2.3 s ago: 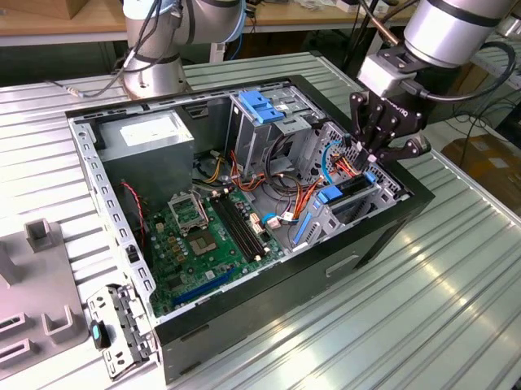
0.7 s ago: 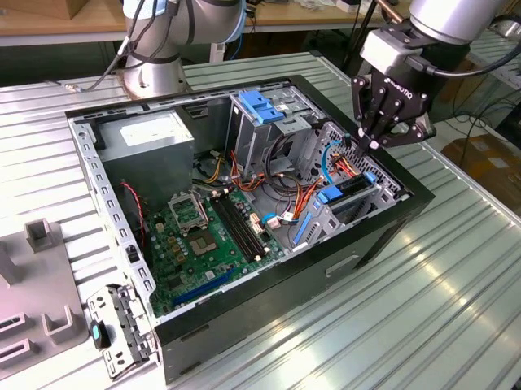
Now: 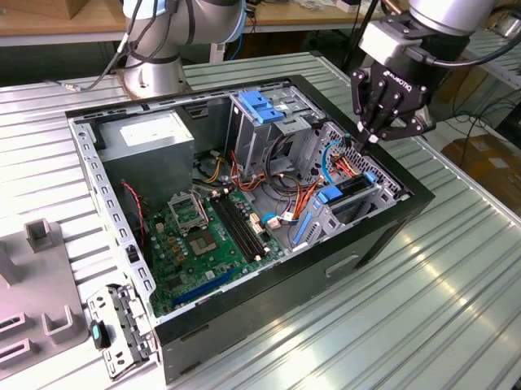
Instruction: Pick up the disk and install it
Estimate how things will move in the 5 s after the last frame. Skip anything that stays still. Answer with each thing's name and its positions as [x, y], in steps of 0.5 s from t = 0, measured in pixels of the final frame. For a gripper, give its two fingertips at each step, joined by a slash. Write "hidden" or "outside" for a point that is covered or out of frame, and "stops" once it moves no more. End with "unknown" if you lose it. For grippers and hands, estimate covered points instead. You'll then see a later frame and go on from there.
gripper: [362, 146]/[362, 147] [353, 138]/[353, 138] [348, 133]/[348, 133] [349, 134]/[349, 134] [337, 136]/[348, 146] [340, 144]/[347, 149] [344, 147]/[347, 150] [344, 149]/[347, 151] [344, 150]/[347, 152] [346, 154]/[349, 156] [349, 158]/[352, 160]

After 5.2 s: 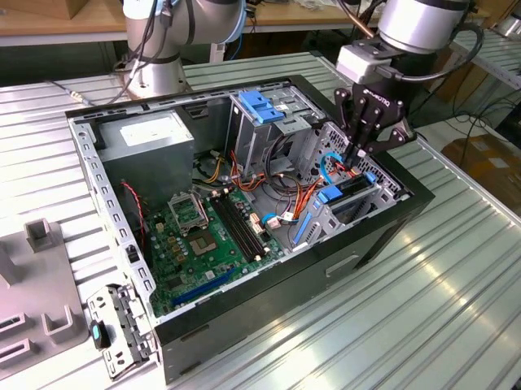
gripper: [350, 160]/[353, 162] [353, 165]/[356, 167] [354, 168]/[356, 171] [354, 169]/[357, 172] [354, 169]/[357, 172] [354, 170]/[356, 172] stops

